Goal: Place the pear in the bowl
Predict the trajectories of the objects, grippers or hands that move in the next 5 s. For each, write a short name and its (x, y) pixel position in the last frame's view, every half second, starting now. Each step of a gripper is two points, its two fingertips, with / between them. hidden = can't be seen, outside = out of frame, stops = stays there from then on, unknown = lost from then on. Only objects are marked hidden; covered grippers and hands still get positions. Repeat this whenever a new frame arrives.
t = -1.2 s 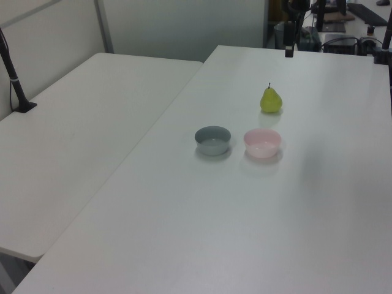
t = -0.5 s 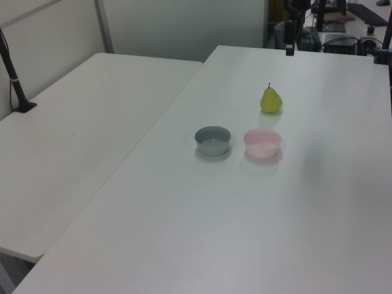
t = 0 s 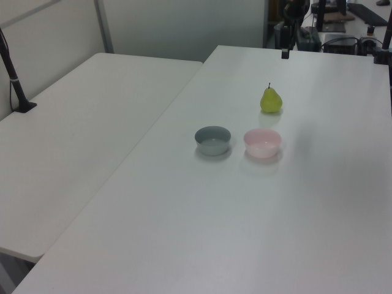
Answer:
green pear: (271, 101) (271, 101) (271, 101) (271, 101) (271, 96) (274, 75) (274, 60) (267, 79) (268, 105) (263, 129) (262, 136)
gripper: (292, 46)/(286, 58) (286, 61)/(283, 73) (281, 86)/(278, 99) (274, 95)/(271, 108) (272, 98)/(270, 109) (277, 72)/(273, 82) (278, 54)/(274, 64) (268, 76)/(264, 87) (269, 103)/(267, 116) (266, 126)/(263, 139) (263, 133)/(261, 146)

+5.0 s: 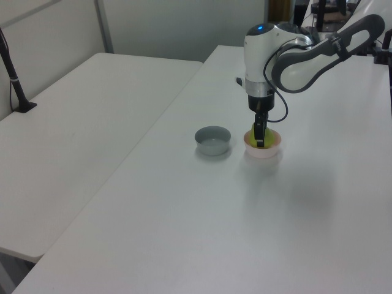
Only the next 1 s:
gripper: (263, 133)/(261, 146) (261, 127)/(258, 143) (266, 90)/(260, 105)

